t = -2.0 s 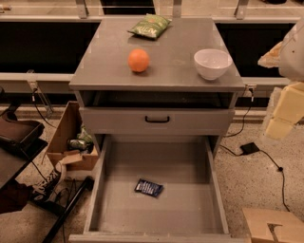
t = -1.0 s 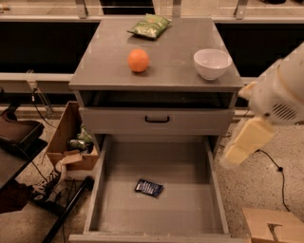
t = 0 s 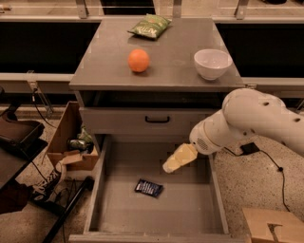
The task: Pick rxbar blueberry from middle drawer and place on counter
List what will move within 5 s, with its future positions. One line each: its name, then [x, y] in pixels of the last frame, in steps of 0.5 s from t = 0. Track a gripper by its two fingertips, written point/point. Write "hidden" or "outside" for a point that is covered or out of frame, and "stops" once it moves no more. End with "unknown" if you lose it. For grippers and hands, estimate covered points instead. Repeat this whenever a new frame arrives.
robot gripper with yellow fingers: [166, 170]/[193, 128] [164, 175]/[190, 135] [156, 186]/[179, 153] [153, 192]/[174, 160] [150, 197]/[170, 167] [151, 198]/[170, 167] [151, 200]/[170, 169] [150, 204]/[165, 172] [150, 209]/[161, 175] [151, 203]/[159, 177] [151, 198]/[157, 180]

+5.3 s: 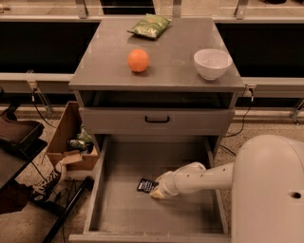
dark blue rxbar snack bar: [151, 187] [156, 183] [162, 161] [171, 146] [184, 136] [180, 129] [171, 107] [154, 70] [143, 42] [134, 19] [130, 12]
robot gripper with yellow fingers: [152, 194]/[156, 181] [157, 190]/[161, 176] [165, 169]/[169, 154] [175, 154]/[179, 138] [189, 143]/[192, 127] [184, 137]/[188, 120] [175, 115]/[179, 98] [158, 76]/[163, 60] [145, 48]/[150, 34] [134, 26]/[140, 15] [130, 19]/[135, 8]

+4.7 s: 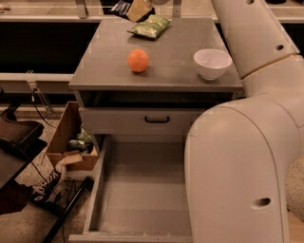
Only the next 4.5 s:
dark blue rxbar snack bar: [131, 12] [124, 13] [107, 17] [97, 26] [103, 44] [106, 51] [107, 53] [105, 55] [105, 57] [104, 58]
robot gripper with yellow fingers: [131, 19]/[136, 8] [124, 20]/[130, 9] [107, 24]/[112, 13] [97, 32]/[102, 21] [101, 48]/[107, 39] [103, 55]/[111, 47] [105, 57]/[113, 49] [99, 57]/[120, 50] [90, 56]/[130, 47] [102, 46]/[143, 39]

